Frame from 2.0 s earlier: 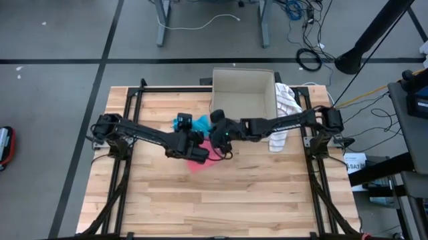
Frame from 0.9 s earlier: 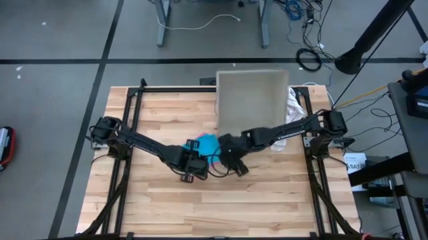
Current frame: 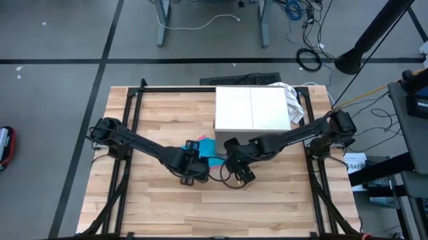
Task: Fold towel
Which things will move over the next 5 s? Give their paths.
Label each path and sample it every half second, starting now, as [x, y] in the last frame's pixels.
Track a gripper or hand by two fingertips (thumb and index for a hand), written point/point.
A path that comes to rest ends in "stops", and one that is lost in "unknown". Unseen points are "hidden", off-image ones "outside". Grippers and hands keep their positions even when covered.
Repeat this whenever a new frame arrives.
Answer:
beige fabric bin: [252, 119] [252, 119] [252, 119] [253, 119] [254, 120] [258, 119] [262, 122] [253, 126] [242, 117] [238, 114] [238, 115]
blue towel: [203, 153] [203, 154] [203, 155] [203, 155] [202, 155] [197, 157] [192, 161] stops
pink towel: [203, 153] [203, 154] [202, 155] [202, 155] [201, 155] [196, 157] [191, 159] [191, 161] [191, 161] [191, 161] hidden
robot's left gripper: [197, 155]/[195, 164] [200, 150]/[199, 159] [197, 148]/[197, 156] [196, 149]/[196, 157] [195, 149]/[195, 157] [188, 153]/[188, 160] [184, 158]/[183, 166] [184, 159]/[183, 166] [184, 158]/[184, 166] [184, 158]/[184, 166] [190, 157]/[189, 166]
robot's right gripper: [231, 171]/[227, 163] [234, 173]/[230, 164] [255, 174]/[252, 166] [278, 160]/[272, 154] [284, 140]/[280, 137] [274, 144]/[274, 144] [278, 152]/[278, 152] [256, 149]/[256, 149] [236, 140]/[236, 140] [235, 137]/[233, 126] [246, 161]/[241, 150]

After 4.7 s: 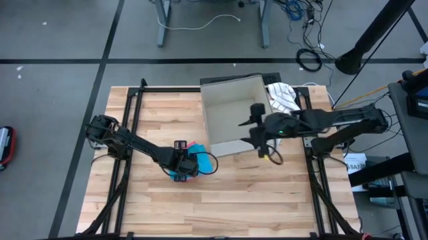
beige fabric bin: [237, 115] [238, 115] [238, 115] [238, 115] [238, 115] [238, 115] [238, 115] [238, 115] [238, 115] [238, 115] [242, 123]
blue towel: [191, 162] [192, 165] [193, 168] [195, 171] [202, 175] [209, 179] [224, 180] [236, 134] [236, 99] [231, 113] [236, 129]
pink towel: [191, 161] hidden hidden hidden hidden hidden [228, 187] [239, 143] [236, 109] [236, 125] [247, 137]
robot's left gripper: [184, 158]/[184, 166] [189, 158]/[188, 166] [195, 167]/[195, 176] [193, 168]/[192, 176] [191, 171]/[190, 180] [192, 176]/[191, 185] [205, 182]/[202, 191] [209, 182]/[206, 191] [209, 181]/[206, 191] stops
robot's right gripper: [241, 139]/[239, 126] [239, 176]/[234, 166] [223, 185]/[218, 177] [213, 181]/[208, 174] [205, 175]/[203, 170] [212, 175]/[212, 175] [233, 177]/[233, 177] [245, 132]/[245, 132] [245, 93]/[245, 93] [240, 115]/[240, 114] [242, 123]/[243, 113]

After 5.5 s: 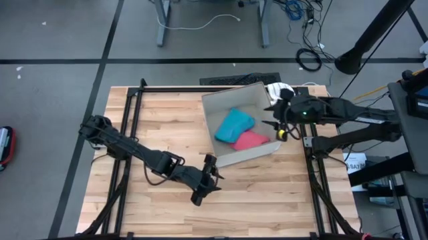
beige fabric bin: [241, 125] [241, 125] [236, 118] [234, 116] [234, 116] [232, 116] [231, 115] [229, 114] stops
blue towel: [234, 125] [234, 125] [232, 119] [230, 117] [230, 117] [229, 116] [228, 115] stops
pink towel: [248, 139] [248, 139] [242, 134] [239, 132] [239, 132] [238, 132] [236, 131] stops
white striped towel: [281, 113] [281, 113] [281, 113] [281, 113] [281, 113] [280, 113] [279, 113] [278, 112] [272, 126] [266, 139] [259, 159]
robot's left gripper: [224, 180]/[220, 189] [229, 150]/[228, 159] [222, 137]/[222, 146] [220, 134]/[220, 143] [227, 148]/[226, 157] [226, 149]/[226, 159] [227, 150]/[227, 159] [226, 151]/[226, 161] [225, 151]/[225, 161] [234, 148]/[235, 158] [239, 146]/[240, 157]
robot's right gripper: [262, 121]/[264, 111] [282, 121]/[286, 113] [274, 129]/[278, 121] [273, 127]/[278, 120] [271, 138]/[275, 131] [270, 137]/[275, 132] [271, 138]/[272, 137] [266, 120]/[266, 120] [271, 101]/[271, 101] [268, 125]/[268, 125] [264, 151]/[264, 151]

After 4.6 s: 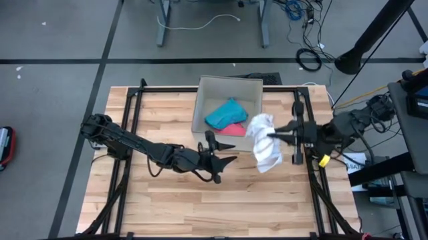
white striped towel: [265, 142] [257, 163] [247, 176] [241, 174] [236, 173] [232, 166] [230, 172] [224, 190] [215, 196] [213, 197] [212, 196]
passer-by's hand: outside outside outside outside outside outside outside [90, 21]/[87, 26] [116, 36]/[114, 41] [216, 30]/[213, 35] [258, 26]/[253, 30]
robot's left gripper: [236, 146]/[237, 157] [240, 146]/[241, 156] [239, 149]/[241, 158] [228, 159]/[228, 159] [214, 158]/[214, 158] [213, 140]/[213, 141] [205, 169]/[205, 170] [207, 206]/[207, 206] [197, 203]/[197, 204] [191, 192]/[191, 193] [192, 192]/[191, 192]
robot's right gripper: [267, 132]/[267, 132] [264, 156]/[264, 155] [257, 173]/[257, 173] [263, 171]/[263, 170] [263, 167]/[263, 166] [262, 148]/[262, 148] [264, 177]/[263, 177] [270, 207]/[264, 195] [258, 189]/[256, 179] [254, 180]/[253, 172] [252, 180]/[250, 174]

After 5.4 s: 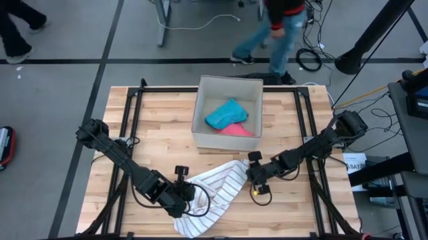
white striped towel: [211, 195] [214, 192] [217, 189] [220, 187] [222, 187] [223, 187] [223, 187] [223, 186] [226, 175] [229, 160] [227, 172]
robot's left gripper: [192, 190]/[192, 191] [190, 188]/[190, 189] [180, 177]/[180, 183] [186, 186]/[186, 193] [190, 202]/[190, 212] [189, 205]/[190, 217] [190, 209]/[190, 211] [194, 214]/[194, 215] [179, 181]/[179, 181] [178, 148]/[178, 148] [176, 165]/[176, 165]
robot's right gripper: [248, 179]/[246, 173] [247, 174]/[247, 174] [255, 164]/[255, 164] [269, 160]/[269, 160] [272, 161]/[272, 161] [272, 162]/[272, 162] [272, 161]/[272, 161] [269, 163]/[269, 163] [274, 163]/[274, 163] [289, 132]/[289, 132] [288, 154]/[288, 154]

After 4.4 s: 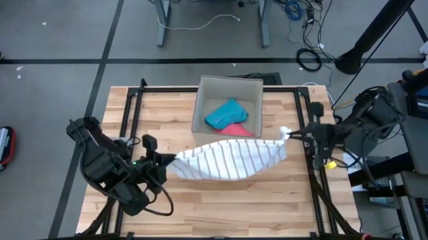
white striped towel: [229, 158] [228, 169] [226, 181] [225, 188] [225, 191] [224, 201] [224, 203] [224, 203] [225, 202] [227, 196] [226, 194]
robot's left gripper: [177, 154]/[177, 154] [178, 156]/[178, 156] [177, 191]/[177, 191] [181, 205]/[181, 205] [183, 216]/[183, 216] [181, 230]/[180, 232] [187, 200]/[186, 202] [190, 178]/[190, 181] [193, 161]/[193, 164] [199, 158]/[199, 160] [194, 183]/[194, 186]
robot's right gripper: [287, 136]/[287, 136] [289, 145]/[289, 145] [279, 191]/[279, 191] [273, 209]/[273, 209] [277, 222]/[277, 221] [279, 231]/[274, 226] [261, 203]/[259, 197] [255, 185]/[254, 180] [258, 171]/[258, 166] [257, 164]/[258, 159] [253, 166]/[254, 161]

